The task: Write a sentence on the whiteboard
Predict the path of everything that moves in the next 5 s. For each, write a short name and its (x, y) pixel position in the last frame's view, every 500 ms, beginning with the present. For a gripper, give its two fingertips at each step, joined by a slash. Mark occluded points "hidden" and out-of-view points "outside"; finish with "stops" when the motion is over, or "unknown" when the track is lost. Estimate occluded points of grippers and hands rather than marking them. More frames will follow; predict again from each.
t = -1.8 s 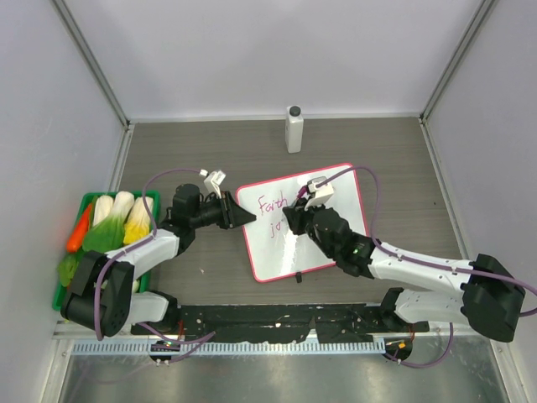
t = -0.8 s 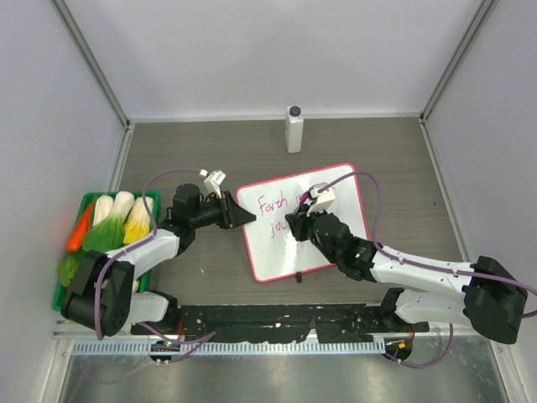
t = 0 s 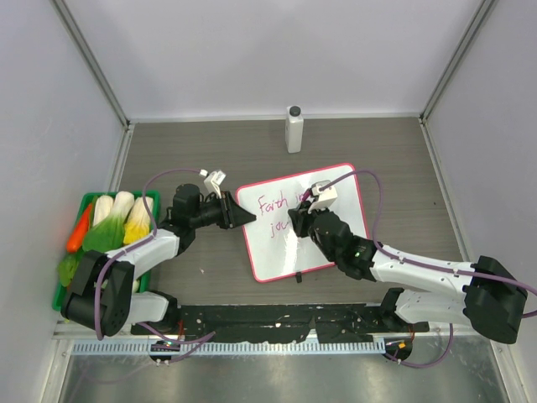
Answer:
white marker with magenta cap: (298, 208) (298, 208) (300, 210) (301, 209) (301, 208) (301, 208) (302, 210) (302, 210) (303, 206) (305, 206) (309, 204)

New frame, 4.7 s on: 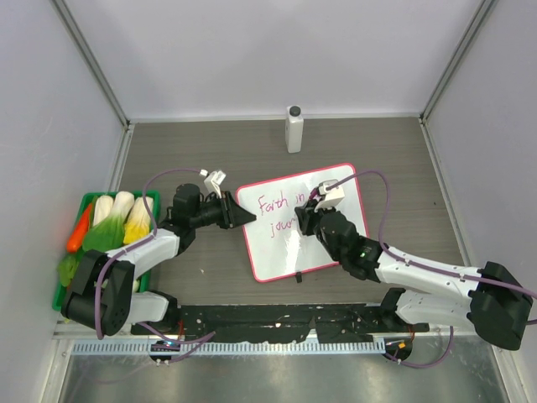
white marker with magenta cap: (305, 207) (313, 202) (319, 200) (317, 200) (315, 202) stops
robot's right gripper: (298, 208)/(302, 207) (303, 202)/(307, 201) (308, 202)/(311, 202) (305, 204)/(308, 203) (304, 205)/(308, 204) (302, 207)/(305, 207) (301, 209)/(305, 209) (301, 207)/(305, 206) (303, 209)/(306, 208) (303, 212)/(306, 211) (304, 206)/(307, 206)

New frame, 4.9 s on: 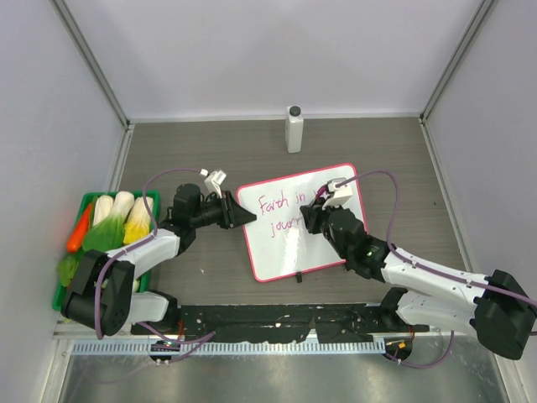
white marker with magenta cap: (312, 204) (313, 203) (315, 205) (317, 204) (317, 202) (318, 200) (319, 199) (320, 200) stops
robot's right gripper: (304, 207)/(307, 206) (306, 206)/(309, 205) (307, 210)/(311, 209) (307, 207)/(311, 207) (308, 206)/(312, 205) (311, 204)/(315, 203) (311, 200)/(314, 200) (312, 208)/(315, 207) (313, 209)/(317, 208) (316, 206)/(320, 206) (314, 203)/(318, 202)

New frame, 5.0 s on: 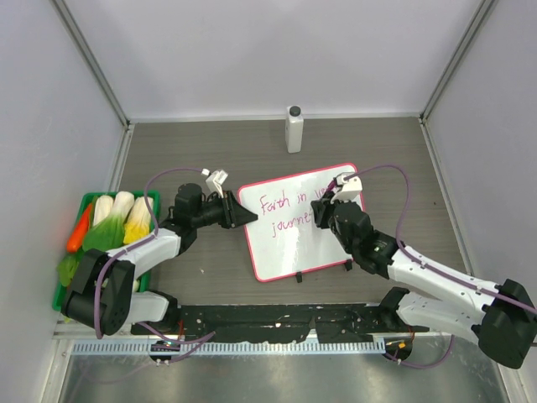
white marker with magenta cap: (323, 199) (324, 200) (327, 202) (327, 200) (328, 200) (327, 204) (327, 208) (336, 204) (337, 202) (338, 202) (342, 204)
robot's right gripper: (314, 202)/(318, 202) (315, 204)/(319, 204) (318, 208)/(322, 207) (318, 201)/(322, 201) (320, 203)/(323, 203) (319, 209)/(322, 209) (316, 216)/(319, 216) (324, 204)/(327, 204) (326, 206)/(330, 206) (324, 206)/(328, 206) (332, 203)/(335, 203)

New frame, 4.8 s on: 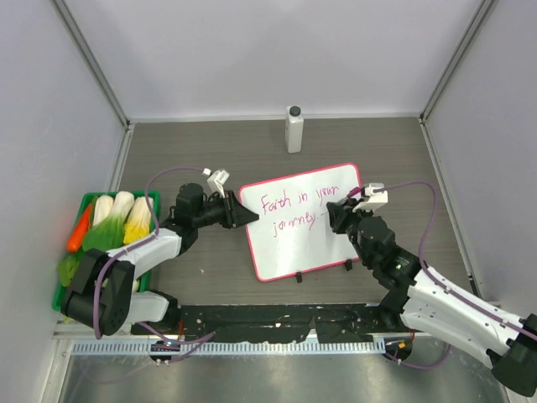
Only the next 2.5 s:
white marker with magenta cap: (342, 201) (342, 208) (342, 218) (338, 237) (342, 266) (346, 285)
robot's left gripper: (253, 215)/(256, 216) (239, 213)/(253, 216) (221, 205)/(243, 209) (216, 206)/(238, 206) (210, 200)/(233, 195) (208, 199)/(232, 192)
robot's right gripper: (330, 204)/(333, 204) (330, 211)/(334, 211) (328, 223)/(331, 224) (325, 241)/(328, 242) (332, 272)/(335, 274) (328, 274)/(348, 285)

